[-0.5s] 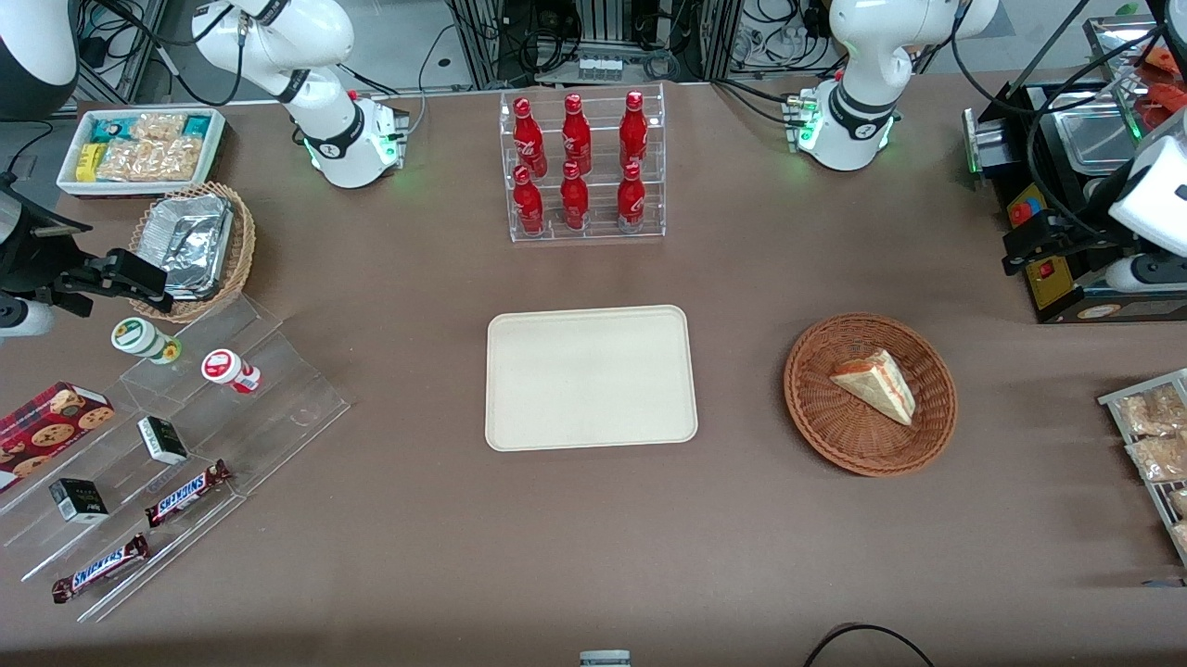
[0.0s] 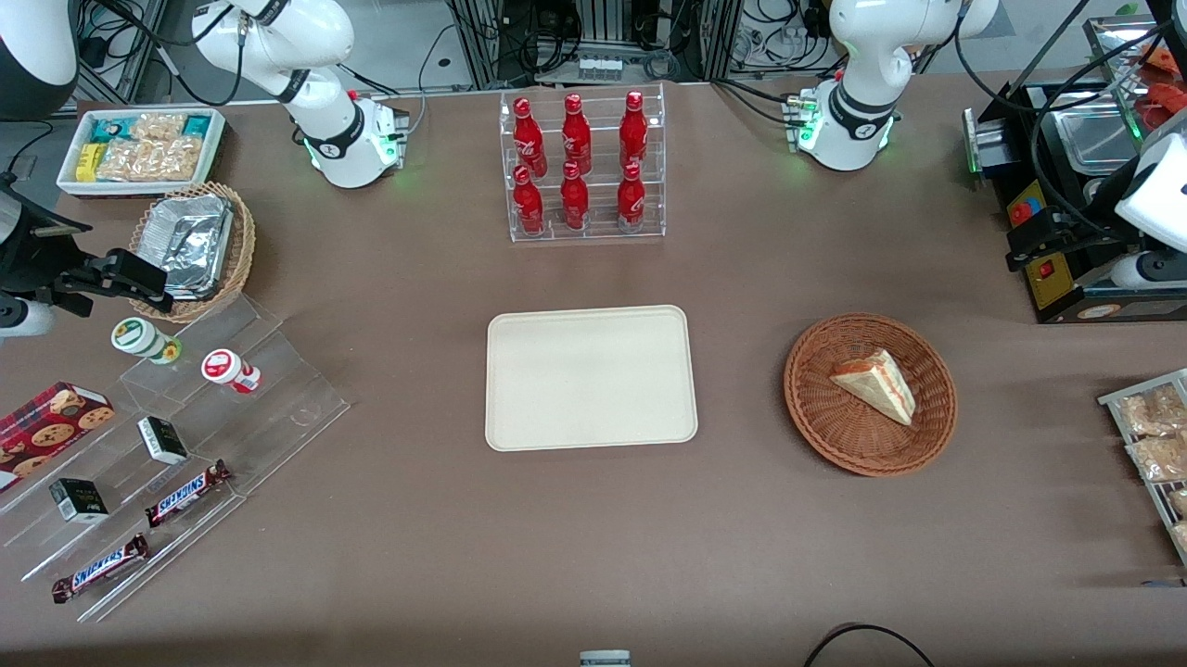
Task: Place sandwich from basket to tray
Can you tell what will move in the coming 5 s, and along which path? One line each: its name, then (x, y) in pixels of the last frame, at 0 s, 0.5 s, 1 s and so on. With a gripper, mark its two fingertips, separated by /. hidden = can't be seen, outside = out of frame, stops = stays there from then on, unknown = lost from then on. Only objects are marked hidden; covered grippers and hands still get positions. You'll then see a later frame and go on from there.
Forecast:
triangular sandwich: (877, 385) (877, 385) (877, 385) (877, 385) (877, 385) (877, 385) (880, 386) (882, 387) (861, 377) (754, 369) (670, 367)
gripper: (1013, 264)/(1090, 259) (970, 316)/(1038, 308) (915, 364)/(967, 342) (890, 372)/(930, 342) (877, 376)/(913, 345) (867, 383)/(900, 352) (864, 384)/(888, 361) (874, 380)/(881, 373) (861, 362)/(869, 355) (746, 347)/(754, 343) (656, 341)/(664, 339)

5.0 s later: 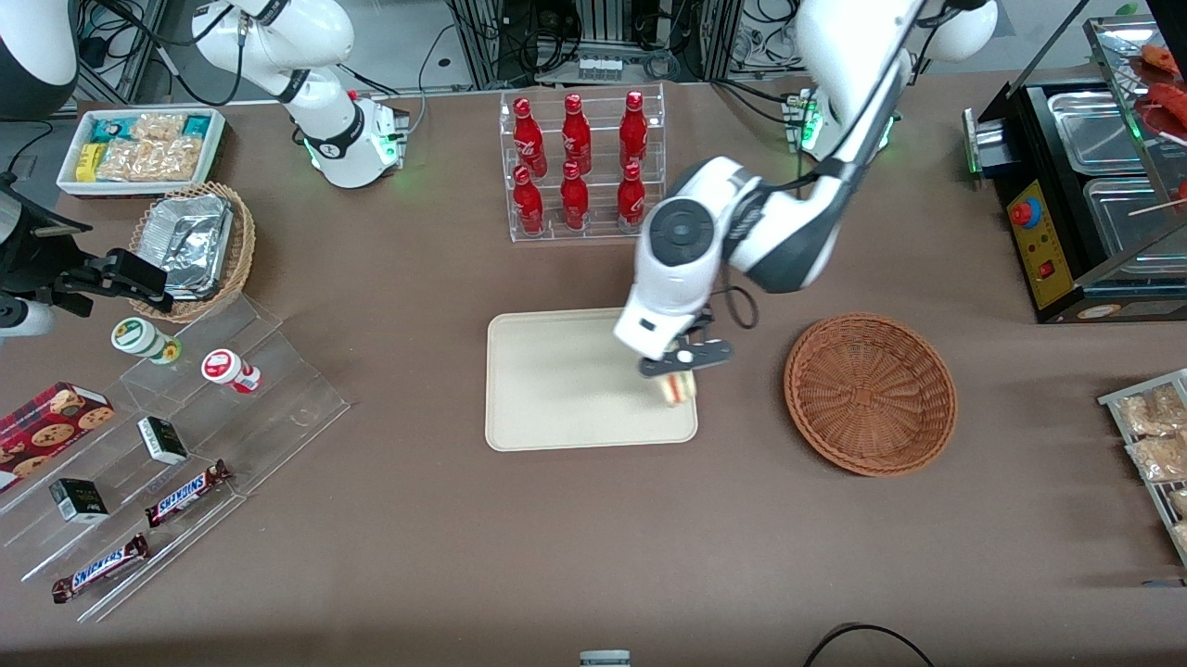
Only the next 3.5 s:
triangular sandwich: (671, 367) (638, 365) (604, 363) stops
gripper: (660, 342)/(668, 340) (606, 338)/(613, 338) (593, 342)/(600, 342) (591, 346)/(605, 346) (569, 352)/(618, 351) (640, 345)/(700, 333) (778, 330)/(845, 317) (926, 302)/(999, 294)

